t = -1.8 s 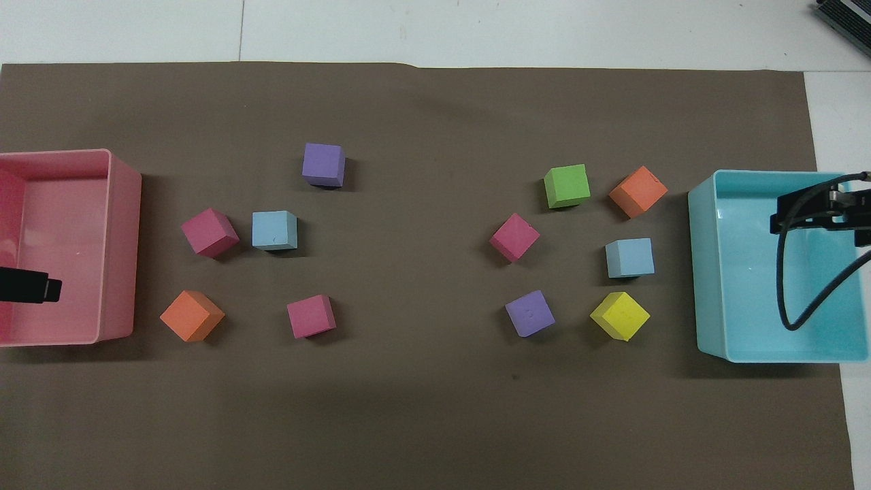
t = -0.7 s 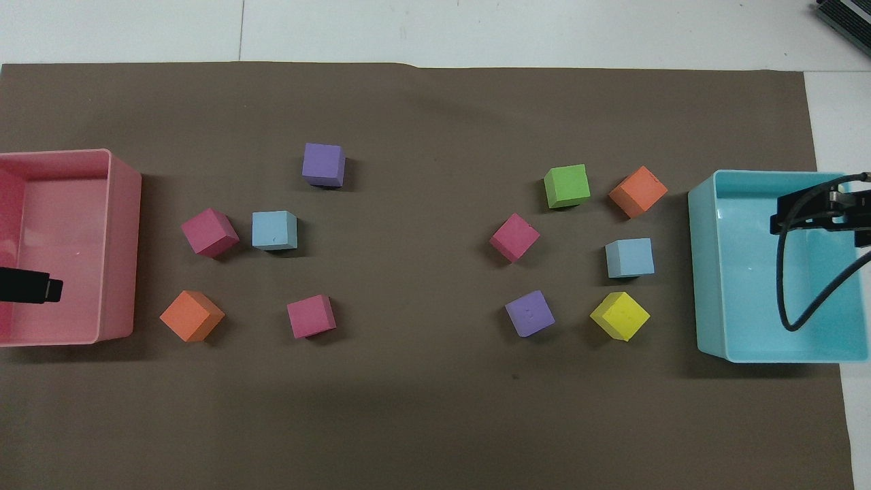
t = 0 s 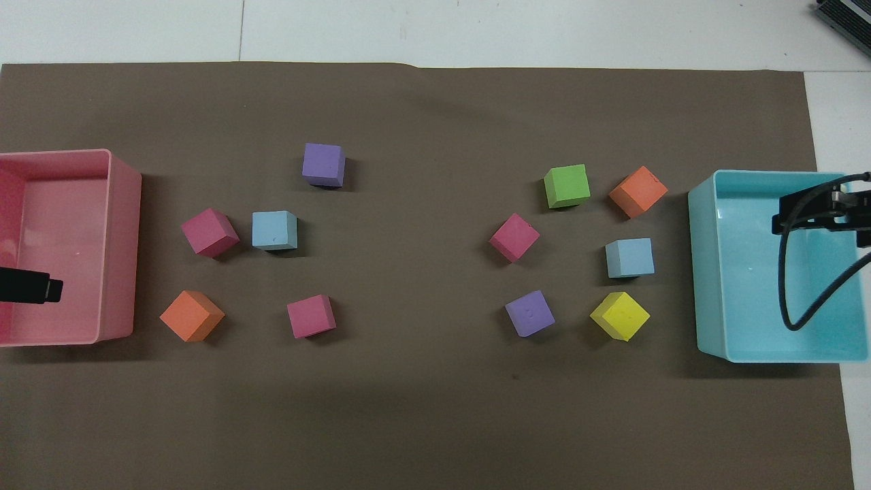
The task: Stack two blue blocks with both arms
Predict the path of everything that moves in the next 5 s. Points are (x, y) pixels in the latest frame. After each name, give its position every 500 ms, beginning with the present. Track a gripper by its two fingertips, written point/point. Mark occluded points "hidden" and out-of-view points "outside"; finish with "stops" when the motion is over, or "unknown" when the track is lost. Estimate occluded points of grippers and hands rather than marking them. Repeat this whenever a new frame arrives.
robot's right gripper: (859, 237)/(779, 225) (858, 238)/(779, 225) (856, 240)/(777, 228) (854, 245)/(775, 233) (854, 244)/(775, 232) (854, 243)/(775, 232) (847, 239)/(770, 229) (805, 229)/(734, 222) (757, 233)/(694, 228) (712, 233)/(657, 229) (679, 235)/(628, 232)

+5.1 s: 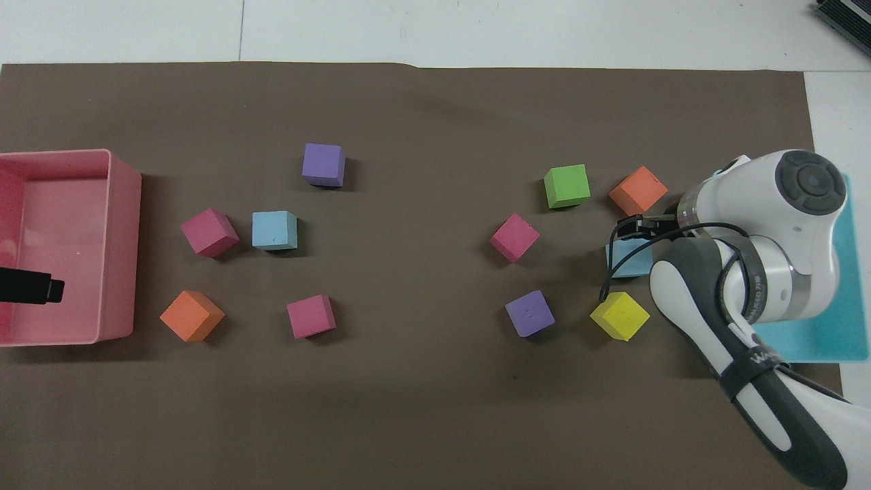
light blue block: (630, 257) (630, 257) (630, 257) (630, 257) (629, 259) (629, 256) (633, 239) (606, 219) (536, 231) (468, 259) hidden
robot's right gripper: (675, 236)/(625, 233) (655, 246)/(607, 245) (651, 252)/(605, 253) (651, 253)/(605, 255) (642, 254)/(611, 256) (640, 254)/(612, 255) (646, 234)/(617, 235) (625, 209)/(594, 210) (553, 220)/(521, 221) (477, 250)/(446, 250) (441, 270)/(411, 271)

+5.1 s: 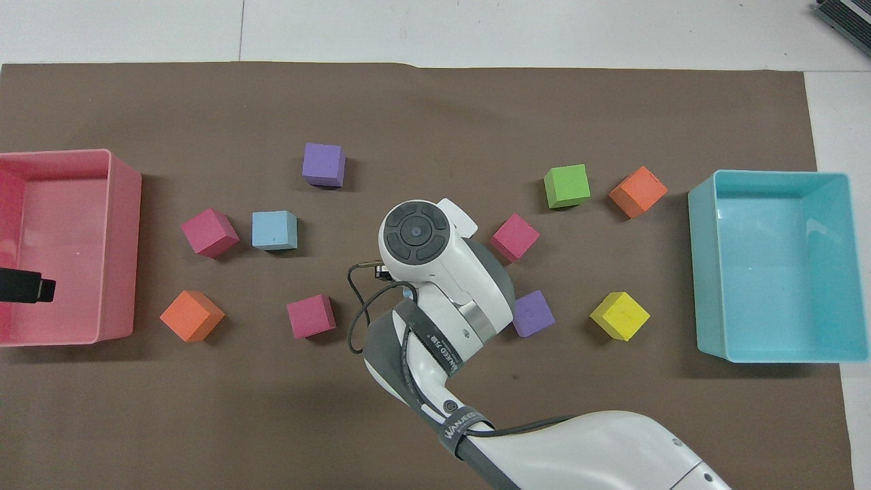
robot's left gripper: (42, 289)/outside (45, 290)/outside (47, 290)/outside (50, 284)/outside (63, 264)/outside (123, 212)/(46, 208) (187, 197)/(121, 198) (254, 203)/(197, 206) (278, 214)/(227, 217) (290, 216)/(241, 217) (289, 217)/(243, 217)
robot's right gripper: (436, 273)/(407, 274) (427, 273)/(398, 273) (430, 274)/(401, 275) (437, 271)/(389, 272) (445, 255)/(394, 254) (478, 254)/(436, 251) (469, 262)/(468, 261) (456, 270)/(456, 270) (450, 271)/(450, 271) (442, 275)/(442, 275) (439, 271)/(438, 271)

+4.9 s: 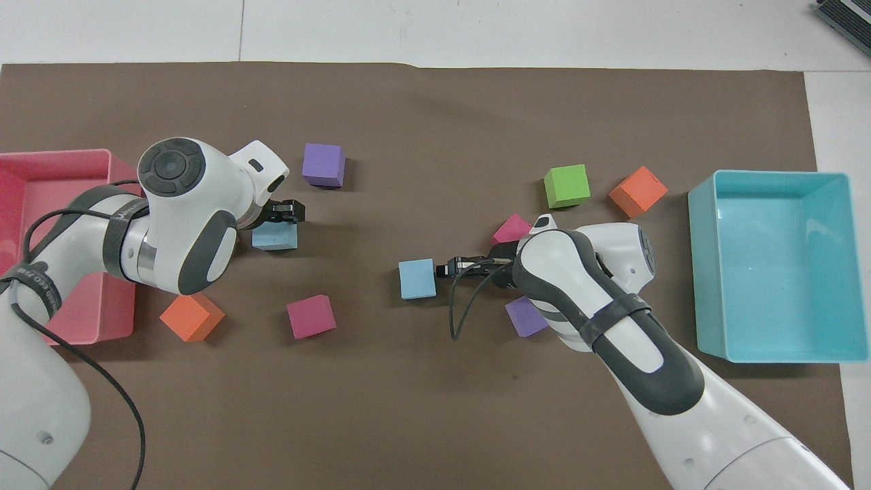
light blue block: (275, 230) (271, 232) (288, 231) (331, 247) (371, 261) (400, 270) (414, 275) stops
robot's left gripper: (290, 215)/(244, 216) (281, 226)/(249, 226) (300, 220)/(265, 222) (361, 241)/(325, 244) (383, 250)/(347, 254) (413, 259)/(378, 264) (423, 263)/(389, 269) (427, 264)/(393, 270) (429, 266)/(396, 272) (430, 267)/(398, 273) (425, 261)/(393, 267)

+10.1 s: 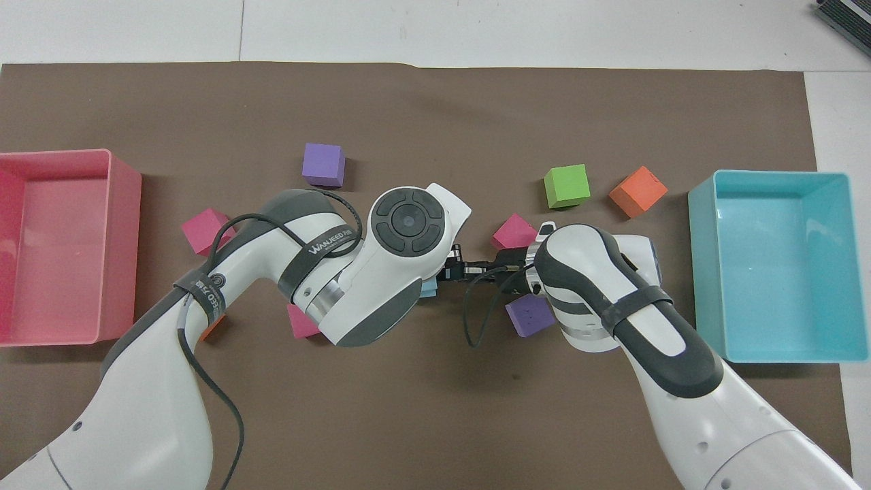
robot's left gripper: (429, 263)/(396, 268) (428, 263)/(397, 268) (438, 261)/(387, 268) (438, 260)/(386, 268) (432, 253)/(380, 261) (411, 222)/(355, 235) (310, 213)/(241, 226) (187, 233)/(110, 239) (106, 263)/(23, 266) (82, 274)/outside (73, 274)/outside
robot's right gripper: (437, 275)/(437, 275) (437, 275)/(437, 275) (437, 275)/(437, 275) (437, 275)/(437, 275) (437, 275)/(437, 275) (442, 269)/(442, 269) (457, 266)/(446, 265) (474, 263)/(451, 260) (479, 266)/(455, 260) (524, 257)/(493, 250) (652, 253)/(610, 248)

